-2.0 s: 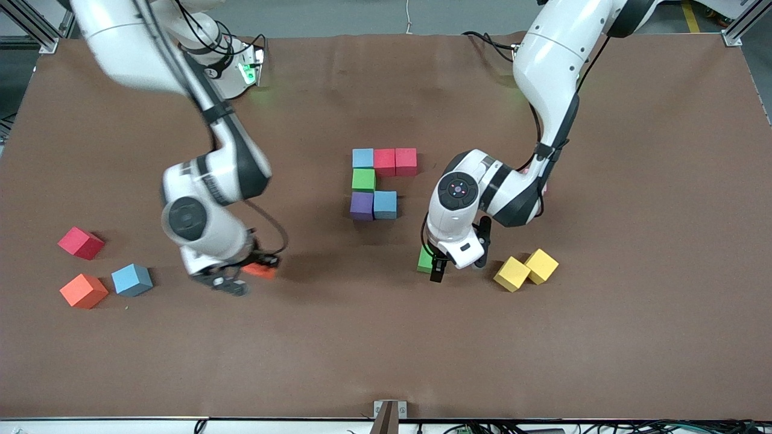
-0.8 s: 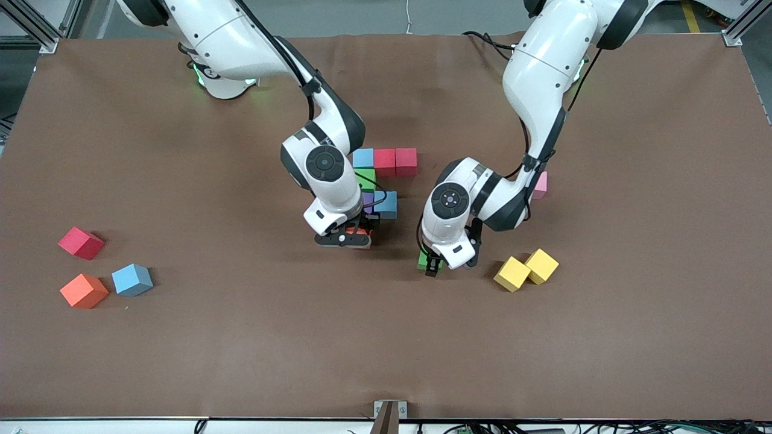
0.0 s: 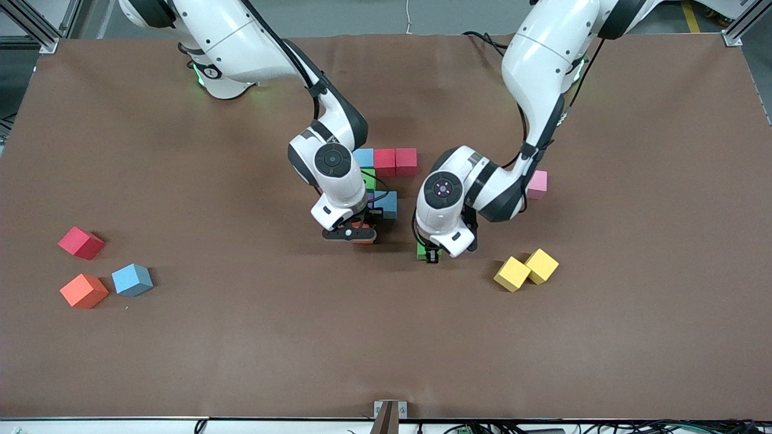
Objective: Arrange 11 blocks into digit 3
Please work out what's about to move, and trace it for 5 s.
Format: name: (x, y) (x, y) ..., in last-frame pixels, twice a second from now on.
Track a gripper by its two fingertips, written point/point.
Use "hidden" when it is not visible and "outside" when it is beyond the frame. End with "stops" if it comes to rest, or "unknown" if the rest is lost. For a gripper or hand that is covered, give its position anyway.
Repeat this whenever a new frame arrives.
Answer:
green block: (428, 246) (423, 217) (417, 204) (415, 202) (413, 204) stops
light blue block: (133, 280) (133, 280) (133, 280) (133, 280) (133, 280) (133, 280) (133, 280) (133, 280) (133, 280) (135, 281) (163, 279)
robot's left gripper: (429, 256)/(429, 237) (424, 225)/(423, 207) (420, 213)/(419, 195) (415, 208)/(415, 191) (413, 213)/(413, 196) (411, 215)/(411, 198) (410, 215)/(410, 198) (409, 215)/(409, 198) (408, 215)/(408, 198) (408, 216)/(408, 198) (408, 216)/(409, 188)
robot's right gripper: (352, 227)/(371, 227) (352, 226)/(370, 226) (348, 226)/(373, 225) (343, 226)/(375, 226) (339, 230)/(371, 231) (265, 243)/(299, 249) (136, 274)/(170, 277) (102, 289)/(137, 278) (107, 289)/(141, 275) (117, 285)/(143, 274) (142, 282)/(162, 276)

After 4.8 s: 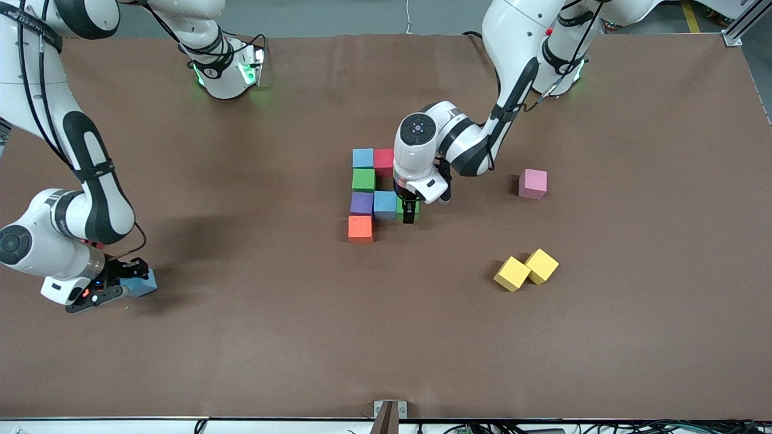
light blue block: (137, 281) (198, 276) (302, 263) (326, 257) (350, 251) (359, 249) stops
yellow block: (511, 274) (511, 274) (511, 274) (511, 274) (511, 274) (511, 276) (511, 279) (511, 282) (480, 280) (442, 276) (406, 265)
robot's left gripper: (407, 219)/(407, 193) (424, 221)/(428, 190) (482, 256)/(491, 225) (501, 272)/(516, 245) (513, 282)/(527, 255) (509, 285)/(523, 259) (509, 284)/(519, 264) (510, 291)/(518, 273) (494, 298)/(497, 277) (446, 288)/(446, 267) (407, 274)/(408, 255)
robot's right gripper: (126, 284)/(145, 276) (184, 276)/(204, 275) (290, 258)/(310, 260) (342, 243)/(361, 246) (350, 245)/(369, 247) (352, 244)/(371, 246) (349, 246)/(368, 248) (350, 246)/(367, 248) (343, 244)/(374, 248) (332, 250)/(364, 256) (269, 244)/(305, 252)

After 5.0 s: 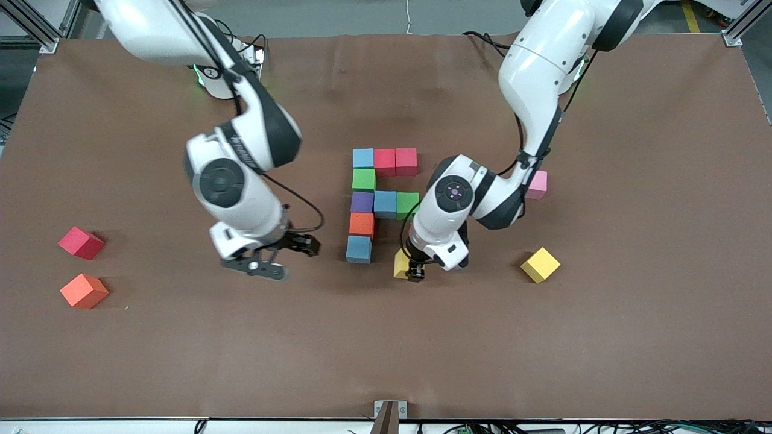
yellow block: (407, 265) (391, 257) (387, 253) stops
robot's left gripper: (408, 275)/(408, 255) (393, 267)/(392, 248) (388, 262)/(388, 243) (386, 262)/(386, 243) (385, 263)/(385, 238) (379, 264)/(381, 234) (426, 269)/(430, 237) (496, 265)/(511, 235) (539, 270)/(557, 245) (540, 275)/(558, 251) (536, 276)/(552, 255)
robot's right gripper: (270, 245)/(307, 252) (154, 234)/(195, 238) (57, 185)/(100, 187) (69, 170)/(110, 178) (61, 156)/(102, 165) (55, 160)/(96, 168) (48, 148)/(94, 153) (48, 139)/(95, 143) (51, 137)/(99, 141) (43, 136)/(94, 138) (45, 133)/(95, 134)

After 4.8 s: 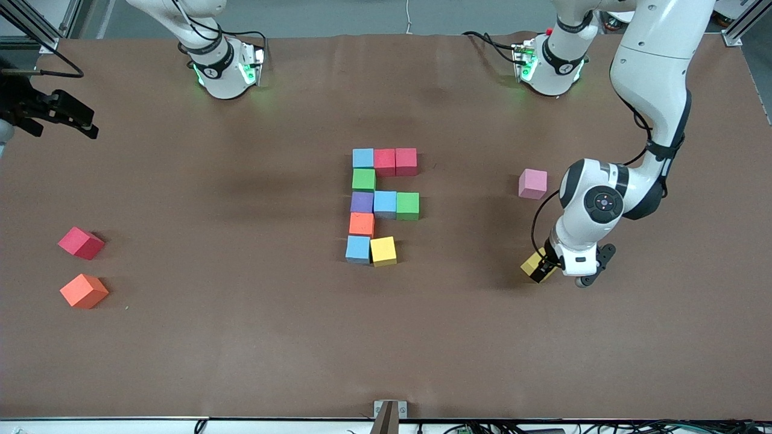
yellow block: (539, 265) (507, 265) (474, 264) (441, 264) (414, 257) (414, 250) (411, 246) (415, 251) (415, 254) (410, 256) (408, 256)
robot's left gripper: (536, 277)/(554, 254) (538, 277)/(548, 261) (505, 287)/(507, 267) (443, 275)/(441, 255) (418, 267)/(415, 247) (416, 259)/(415, 240) (412, 254)/(412, 235) (416, 259)/(415, 241) (416, 264)/(415, 246) (411, 264)/(410, 246) (409, 265)/(408, 246)

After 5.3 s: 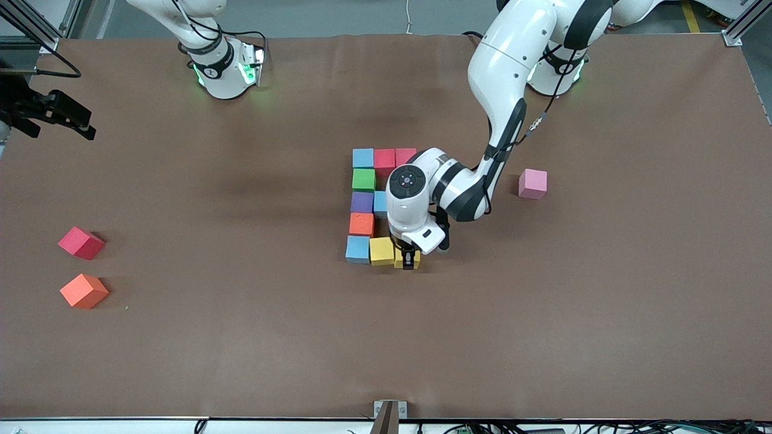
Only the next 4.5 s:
robot's left gripper: (408, 264)/(408, 246) (406, 263)/(406, 244) (404, 267)/(404, 238) (410, 272)/(409, 240) (512, 306)/(503, 266) (605, 293)/(601, 252) (660, 254)/(680, 222) (665, 213)/(705, 198) (669, 168)/(717, 160) (675, 151)/(727, 146)
robot's right gripper: (41, 134)/(92, 136) (41, 134)/(92, 136) (41, 134)/(92, 136) (42, 134)/(93, 135) (42, 134)/(93, 135) (39, 136)/(90, 138) (37, 138)/(88, 140) (27, 142)/(79, 144) (27, 144)/(79, 146) (34, 144)/(86, 145)

